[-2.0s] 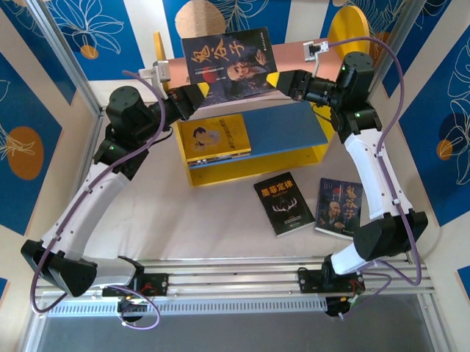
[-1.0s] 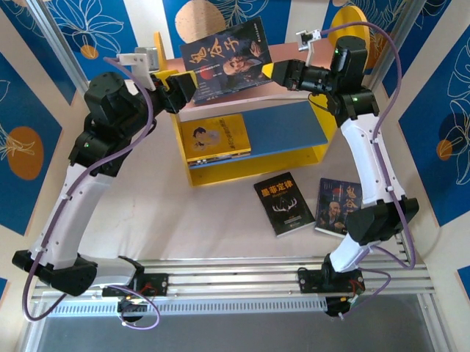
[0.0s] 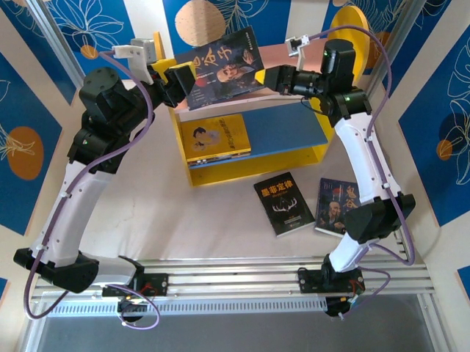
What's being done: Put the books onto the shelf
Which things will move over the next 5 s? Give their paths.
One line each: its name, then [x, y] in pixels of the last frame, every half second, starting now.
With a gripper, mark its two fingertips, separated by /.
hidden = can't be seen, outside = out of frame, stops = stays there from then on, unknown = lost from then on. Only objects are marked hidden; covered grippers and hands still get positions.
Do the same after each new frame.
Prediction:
dark blue portrait book: [220, 68] [216, 70] [211, 71] [208, 73] [210, 77] [211, 80] stops
robot's left gripper: [175, 61]/[191, 64] [174, 62]/[191, 64] [179, 65]/[196, 68] [182, 68]/[198, 71] [184, 73]/[201, 77] [198, 86]/[214, 91] [199, 90]/[215, 95] [198, 90]/[215, 95] [167, 96]/[187, 101] [154, 167]/[170, 166] [194, 209]/[208, 208]
robot's right gripper: [257, 76]/[258, 76] [245, 79]/[247, 79] [244, 79]/[245, 80] [242, 82]/[244, 82] [238, 79]/[250, 78] [242, 78]/[258, 76] [237, 82]/[252, 78] [236, 83]/[250, 79] [257, 81]/[273, 78] [281, 143]/[298, 142] [275, 188]/[292, 190]

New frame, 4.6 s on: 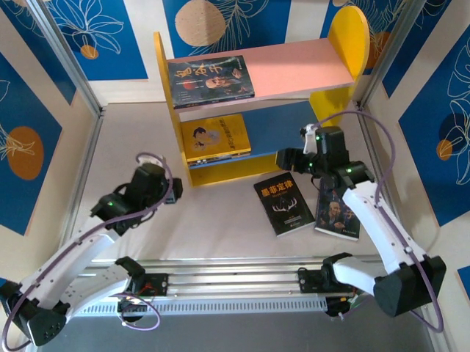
dark blue portrait book: [339, 208] [339, 209] [338, 209] [338, 209] [338, 209] [333, 207] [322, 202] [291, 201] [280, 203] [283, 203] [288, 203]
black antler book: [283, 204] [282, 204] [281, 204] [276, 204] [267, 205] [261, 205] [261, 205] [248, 208] [239, 209] stops
robot's left gripper: [162, 184]/[177, 183] [202, 212]/[216, 211] [221, 211]/[234, 210] [222, 211]/[236, 210] [222, 211]/[236, 210] [228, 206]/[242, 206] [238, 199]/[251, 200] [242, 201]/[255, 201] [240, 202]/[253, 201] [242, 202]/[255, 201] [261, 196]/[273, 195]
robot's right gripper: [279, 156]/[297, 157] [274, 193]/[292, 195] [271, 200]/[289, 201] [252, 200]/[267, 203] [259, 189]/[274, 194] [311, 189]/[328, 200] [303, 193]/[320, 201] [268, 196]/[283, 199] [257, 199]/[273, 203] [273, 197]/[287, 203] [297, 190]/[312, 196]

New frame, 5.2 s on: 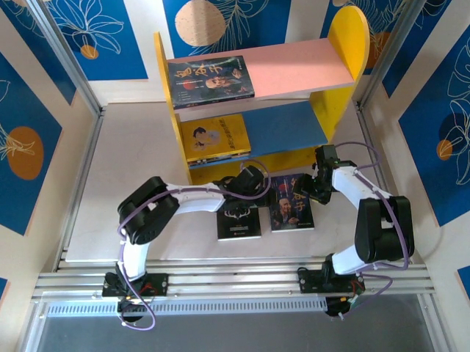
dark blue portrait book: [290, 202] [289, 202] [287, 202] [286, 203] [284, 204] [272, 207] [257, 208] [257, 208] [258, 208] [260, 208] [262, 207]
robot's left gripper: [262, 201]/[274, 199] [268, 201]/[280, 199] [262, 204]/[276, 203] [264, 204]/[278, 203] [264, 202]/[278, 200] [256, 201]/[269, 199] [237, 202]/[252, 201] [230, 204]/[245, 203] [238, 205]/[252, 205] [246, 201]/[258, 200] [247, 201]/[258, 200]
robot's right gripper: [298, 192]/[313, 198] [295, 195]/[308, 199] [297, 195]/[306, 198] [295, 196]/[303, 198] [293, 197]/[301, 199] [282, 202]/[290, 203] [268, 204]/[276, 205] [270, 205]/[276, 206] [270, 206]/[276, 206] [272, 206]/[279, 207] [272, 206]/[281, 207]

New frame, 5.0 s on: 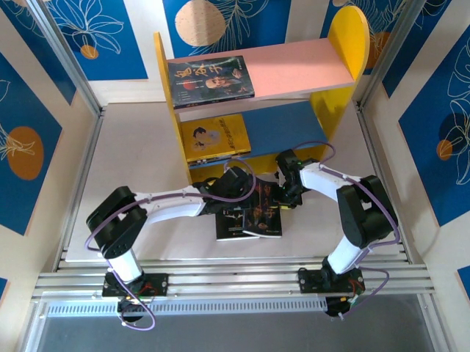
dark blue portrait book: [262, 207] [265, 208] [267, 200] [268, 171] [271, 106] [267, 34] [251, 13] [257, 15] [254, 19] [252, 22] [253, 26]
robot's left gripper: [247, 201]/[257, 200] [248, 202]/[258, 202] [253, 202]/[256, 202] [258, 175]/[260, 176] [248, 100]/[251, 102] [254, 41]/[258, 42] [226, 13]/[230, 12] [236, 17]/[239, 17] [238, 28]/[240, 27] [232, 27]/[234, 26] [220, 36]/[231, 34]
robot's right gripper: [272, 206]/[281, 207] [273, 205]/[284, 207] [275, 204]/[285, 206] [290, 170]/[303, 174] [294, 143]/[307, 145] [287, 93]/[299, 92] [277, 66]/[286, 69] [264, 54]/[268, 58] [262, 49]/[262, 53] [264, 47]/[264, 47] [263, 55]/[263, 55]

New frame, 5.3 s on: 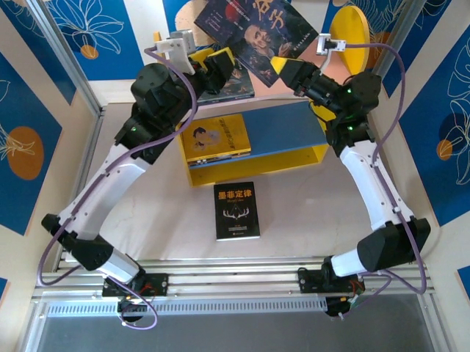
dark blue portrait book: [256, 31] [257, 48] [258, 60] [256, 64] [251, 72] [246, 79] [239, 82] [227, 71] [221, 66] [217, 64] [214, 64]
robot's left gripper: [212, 51]/[228, 50] [189, 75]/[206, 77] [198, 77]/[212, 80] [202, 78]/[213, 82] [205, 72]/[215, 77] [208, 76]/[215, 80] [208, 81]/[210, 82] [196, 74]/[198, 75] [196, 67]/[198, 68] [185, 64]/[192, 66] [147, 70]/[162, 72]
robot's right gripper: [274, 59]/[274, 58] [278, 79]/[279, 78] [279, 89]/[280, 88] [281, 91]/[282, 90] [278, 96]/[279, 95] [268, 102]/[269, 101] [264, 103]/[264, 102] [262, 89]/[267, 83] [257, 75]/[259, 74] [256, 70]/[256, 70] [249, 73]/[250, 73]

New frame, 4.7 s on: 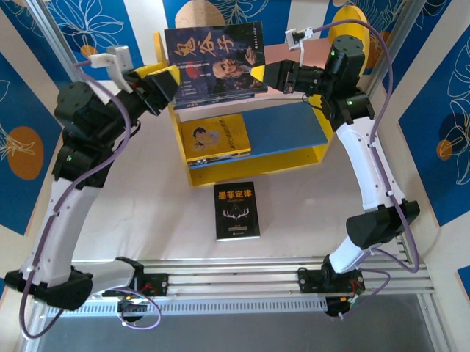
dark blue portrait book: [216, 63] [213, 64] [210, 65] [210, 67] [209, 70] [210, 74] stops
robot's left gripper: [164, 65]/[176, 68] [153, 75]/[168, 76] [155, 77]/[170, 78] [155, 77]/[170, 78] [155, 77]/[170, 78] [154, 77]/[170, 78] [154, 77]/[170, 78] [155, 86]/[170, 87] stops
robot's right gripper: [253, 71]/[254, 71] [246, 73]/[247, 74] [240, 72]/[241, 73] [240, 75]/[241, 76] [236, 71]/[240, 72] [236, 72]/[245, 72] [243, 72]/[256, 71] [250, 79]/[261, 78] [250, 82]/[258, 81] [247, 83]/[255, 82] [245, 84]/[253, 83]

